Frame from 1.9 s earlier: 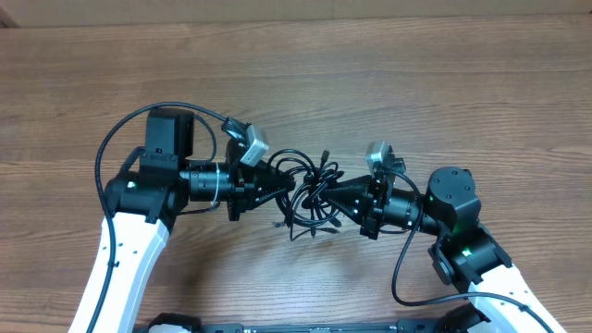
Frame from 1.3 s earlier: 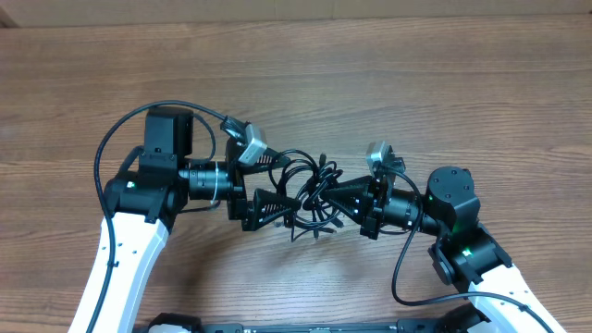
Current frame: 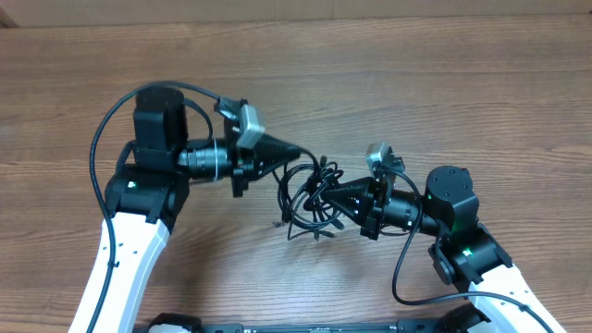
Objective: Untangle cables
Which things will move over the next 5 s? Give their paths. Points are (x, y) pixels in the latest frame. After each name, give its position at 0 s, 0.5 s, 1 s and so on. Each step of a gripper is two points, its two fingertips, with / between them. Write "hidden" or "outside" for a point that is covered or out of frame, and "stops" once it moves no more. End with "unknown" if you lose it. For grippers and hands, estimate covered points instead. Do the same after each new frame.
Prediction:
tangled black cable bundle: (310, 192) (311, 185) (311, 181) (311, 179) (310, 176) (311, 175) (313, 173) (318, 169) stops
robot's left gripper: (298, 150)/(298, 150) (292, 125)/(292, 125) (274, 108)/(274, 109) (257, 97)/(257, 97) (241, 99)/(241, 99) (213, 117)/(235, 98) (246, 141)/(276, 140) (261, 146)/(281, 160) (280, 154)/(287, 180) (280, 158)/(285, 175) (286, 158)/(293, 179)
robot's right gripper: (324, 193)/(324, 193) (327, 188)/(327, 188) (328, 186)/(328, 186) (329, 186)/(329, 186) (329, 186)/(329, 186) (329, 187)/(329, 187) (328, 183)/(328, 183) (334, 173)/(334, 173) (333, 174)/(333, 174) (332, 176)/(332, 176) (330, 177)/(330, 177)

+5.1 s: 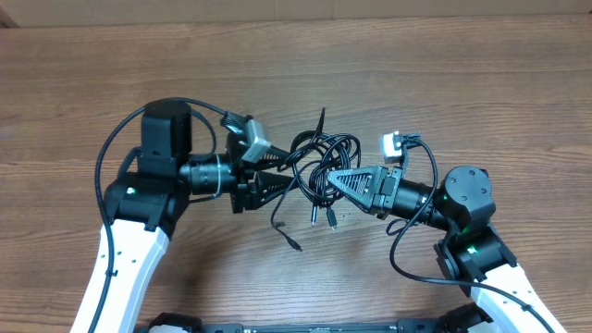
tangled black cable bundle: (320, 168) (312, 177) (305, 185) (247, 178) (202, 173) (225, 174) (269, 175) (307, 177) (313, 185) (297, 193) (297, 194)
robot's left gripper: (295, 160)/(301, 182) (290, 164)/(291, 164) (242, 167)/(242, 167) (151, 161)/(151, 161) (157, 148)/(158, 148) (241, 128)/(241, 128) (288, 154)/(288, 154) (292, 171)/(292, 171) (300, 166)/(300, 166) (301, 163)/(301, 163) (296, 150)/(305, 168)
robot's right gripper: (330, 178)/(330, 178) (329, 180)/(329, 180) (325, 183)/(325, 183) (327, 181)/(327, 181) (329, 180)/(329, 180) (326, 175)/(329, 176) (321, 183)/(342, 173) (323, 194)/(348, 171) (318, 201)/(336, 171) (322, 195)/(325, 188) (324, 193)/(324, 193)

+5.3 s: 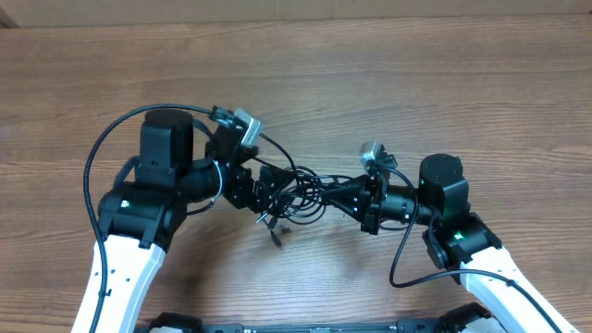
tangled black cable bundle: (297, 194) (296, 195) (293, 197) (292, 196) (283, 198) (292, 208) (322, 236) stops
robot's left gripper: (261, 151)/(294, 175) (247, 155)/(279, 174) (257, 153)/(268, 161) (255, 156)/(255, 156) (180, 147)/(180, 147) (153, 145)/(202, 148) (195, 145)/(244, 158) (216, 150)/(262, 169) (217, 147)/(262, 166) (220, 143)/(264, 162) (220, 143)/(264, 161)
robot's right gripper: (324, 193)/(324, 193) (323, 193)/(323, 193) (321, 197)/(321, 197) (321, 196)/(321, 196) (320, 197)/(320, 197) (320, 198)/(320, 198) (320, 198)/(320, 198) (324, 213)/(343, 191) (333, 235)/(356, 207) (328, 250)/(344, 223) (327, 249)/(341, 223)

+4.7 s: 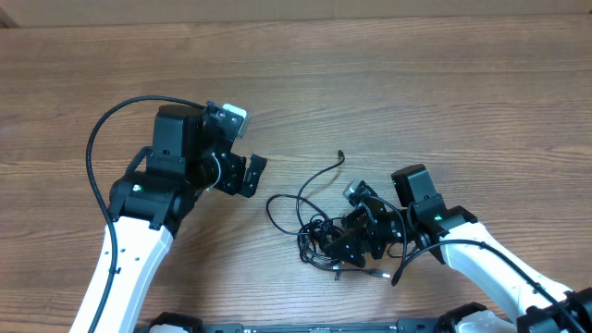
tangled black cable bundle: (322, 236) (322, 236) (318, 238) (312, 195) (312, 154) (322, 135) (333, 123) (336, 116) (336, 118) (338, 124) (333, 134)
robot's left gripper: (220, 143)/(264, 162) (221, 143)/(265, 162) (221, 141)/(265, 160) (222, 143)/(266, 162) (243, 145)/(282, 167) (265, 139)/(296, 166) (277, 117)/(304, 150) (301, 108)/(326, 155) (306, 101)/(326, 140) (314, 119)/(314, 120) (286, 134)/(287, 134)
robot's right gripper: (327, 251)/(341, 225) (326, 248)/(340, 223) (324, 243)/(325, 241) (323, 204)/(323, 204) (324, 148)/(324, 148) (346, 122)/(346, 122) (346, 123)/(346, 123) (349, 117)/(349, 117) (348, 121)/(348, 121) (348, 127)/(348, 127) (343, 135)/(343, 135)

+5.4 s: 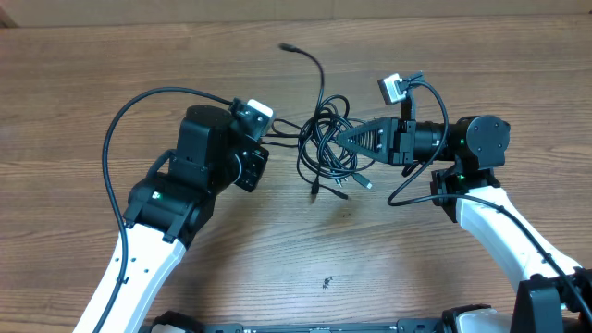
tangled black cable bundle: (327, 142) (328, 144) (328, 143) (331, 131) (337, 124) (340, 124) (340, 128) (340, 130) (339, 133) (337, 136) (333, 156)
robot's left gripper: (255, 140)/(255, 141) (176, 145)/(181, 146) (211, 160)/(238, 171) (260, 151)/(297, 178) (279, 140)/(309, 171) (281, 136)/(307, 176) (273, 120)/(301, 158) (293, 132)/(294, 134) (273, 149)/(273, 149) (241, 154)/(256, 162) (221, 144)/(265, 177)
robot's right gripper: (340, 136)/(340, 136) (346, 134)/(346, 134) (346, 132)/(346, 132) (348, 120)/(347, 120) (348, 117)/(348, 117) (360, 113)/(360, 113) (358, 120)/(358, 120) (358, 121)/(358, 121) (353, 129)/(353, 129) (356, 124)/(356, 124) (355, 131)/(355, 131)

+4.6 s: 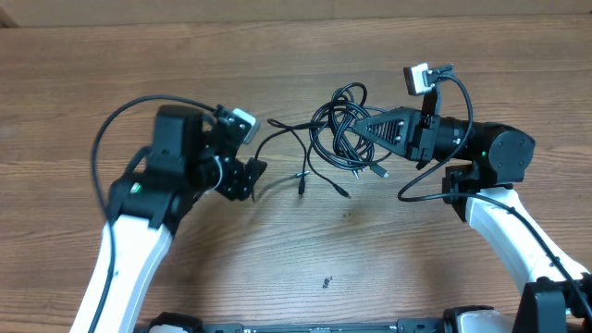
tangled black cable bundle: (337, 138) (332, 161) (331, 170) (333, 172) (332, 173) (333, 174) (333, 176) (330, 167) (308, 165) (283, 154) (287, 154)
robot's left gripper: (235, 147)/(265, 166) (222, 143)/(266, 177) (258, 140)/(292, 181) (291, 126)/(311, 172) (311, 142)/(313, 150) (311, 134)/(316, 165) (326, 159)/(326, 159) (320, 151)/(320, 151) (287, 149)/(287, 149) (261, 135)/(261, 135) (271, 141)/(271, 141)
robot's right gripper: (357, 123)/(357, 123) (354, 142)/(354, 141) (351, 157)/(351, 157) (350, 157)/(350, 157) (345, 162)/(345, 161) (345, 162)/(345, 162) (347, 160)/(347, 160) (352, 185)/(338, 142) (349, 175)/(338, 137) (344, 147)/(339, 123) (343, 119)/(345, 108)

